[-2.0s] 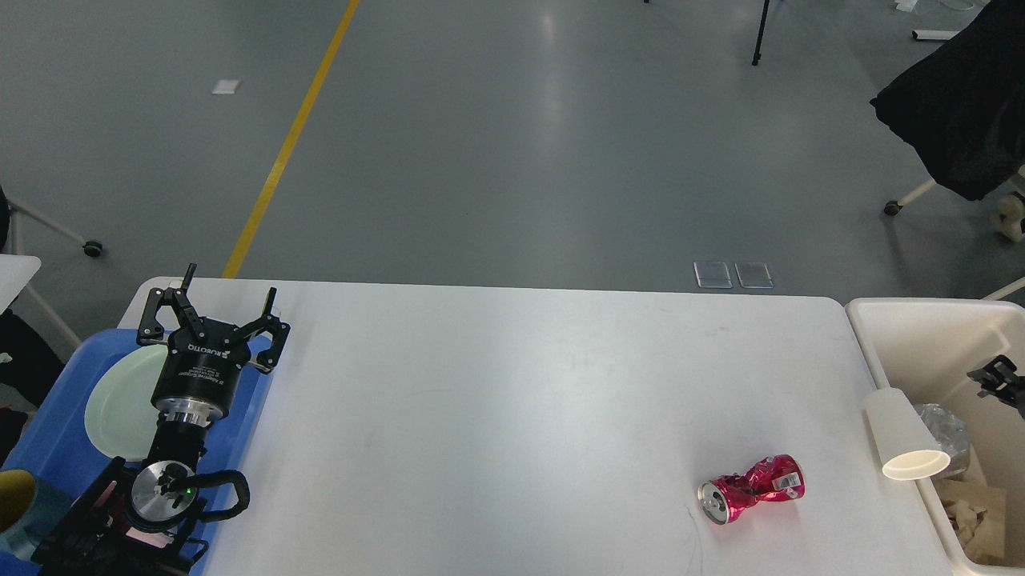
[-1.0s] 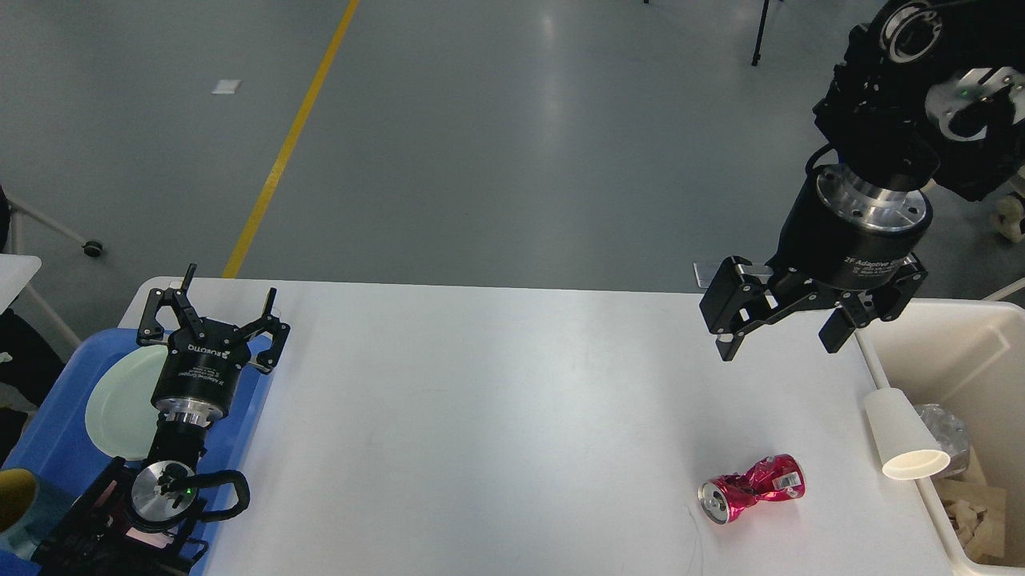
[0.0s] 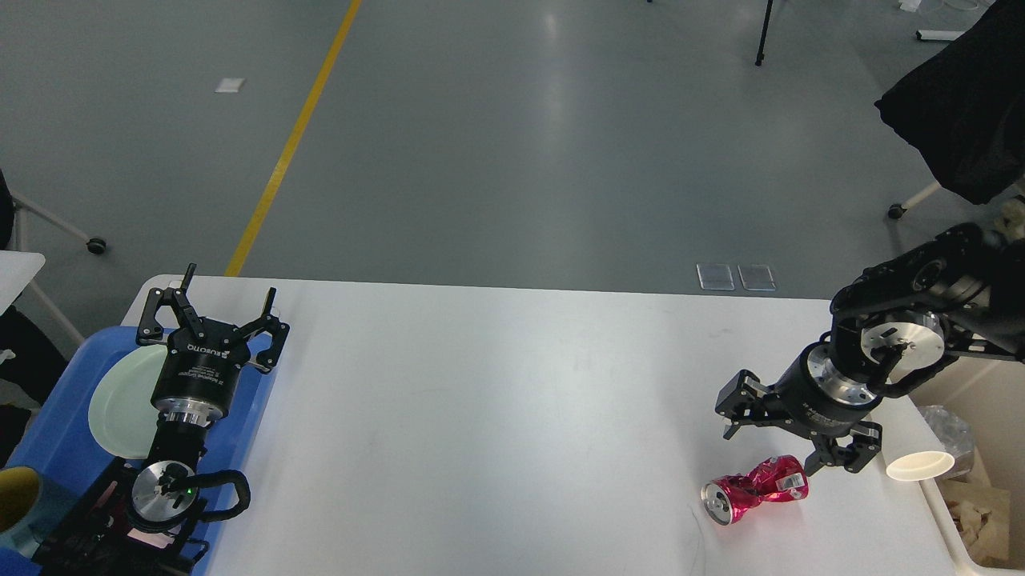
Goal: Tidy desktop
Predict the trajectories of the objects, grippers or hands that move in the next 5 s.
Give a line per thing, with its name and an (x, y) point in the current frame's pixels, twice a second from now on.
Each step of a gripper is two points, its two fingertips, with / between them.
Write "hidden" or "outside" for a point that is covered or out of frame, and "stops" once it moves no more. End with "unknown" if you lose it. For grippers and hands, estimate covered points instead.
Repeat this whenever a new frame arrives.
crushed red can: (753, 488) (753, 488) (753, 488) (753, 485) (756, 472) (767, 440) (831, 373) (868, 338) (964, 412) (1011, 475) (985, 532)
robot's right gripper: (734, 431)/(805, 466) (726, 447)/(768, 508) (746, 463)/(776, 516) (748, 480)/(762, 508) (752, 488)/(752, 488) (756, 439)/(756, 439) (818, 359)/(818, 359) (891, 319)/(891, 319) outside outside (1014, 503)/outside

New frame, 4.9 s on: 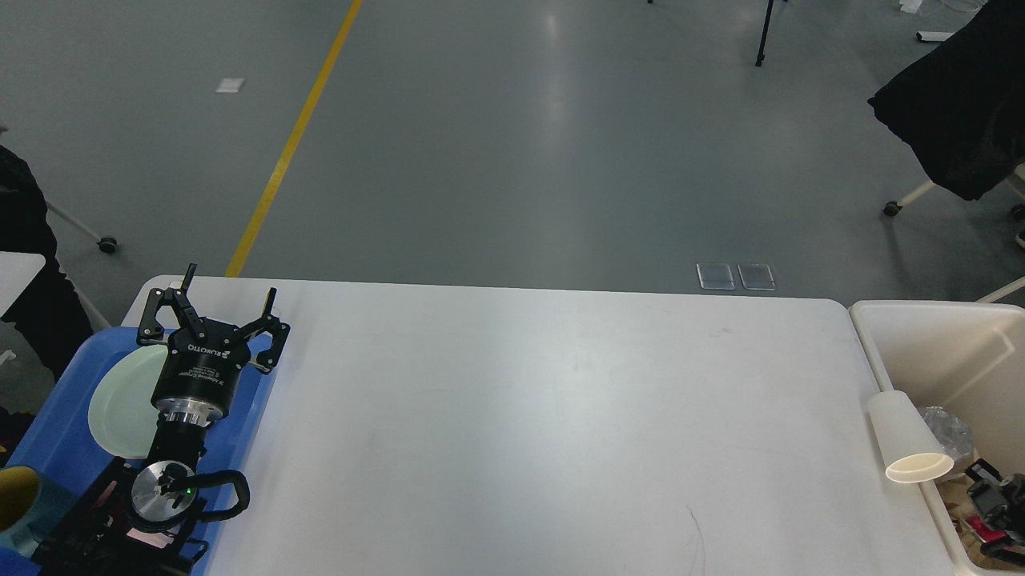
crushed red can: (987, 531) (979, 536) (979, 545) (979, 554) stops
robot's right gripper: outside (995, 476)/outside outside (892, 308)/(965, 348) (767, 290)/(859, 287) (730, 333)/(827, 332) (754, 303)/(845, 318) (851, 343)/(930, 366) (856, 372)/(925, 387) (870, 394)/(939, 406) (869, 425)/(938, 436)

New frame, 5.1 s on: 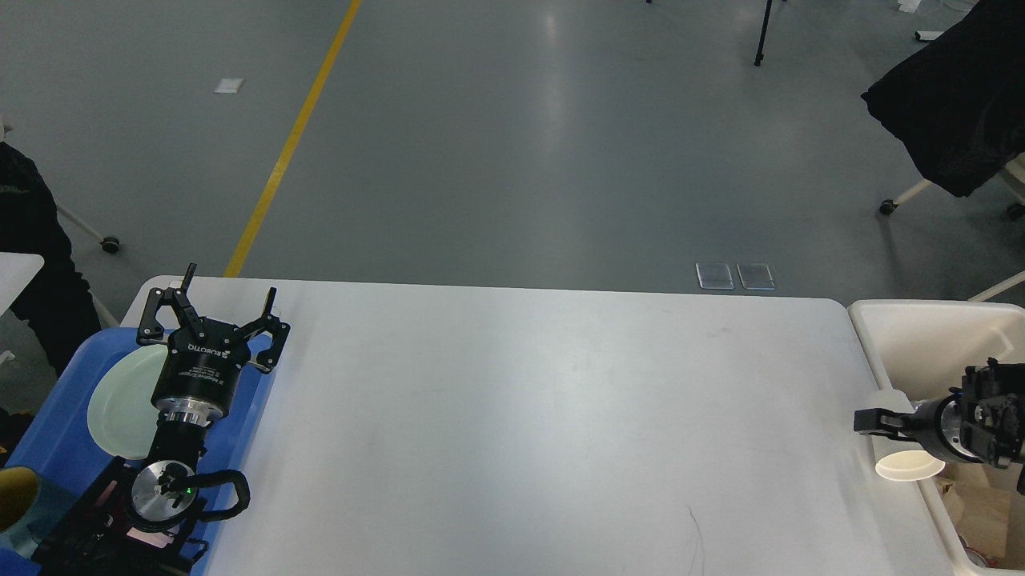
white paper cup: (902, 435) (897, 435) (886, 432) (907, 402) (961, 390) hidden (1016, 515) (987, 521) (969, 520) (980, 525) hidden
robot's right gripper: (867, 423)/(935, 435) (865, 428)/(916, 439) (886, 427)/(886, 427) (897, 373)/(897, 373) (962, 374)/(962, 374) outside outside (991, 461)/outside (1018, 418)/outside (977, 260)/(941, 318) (869, 255)/(813, 296)

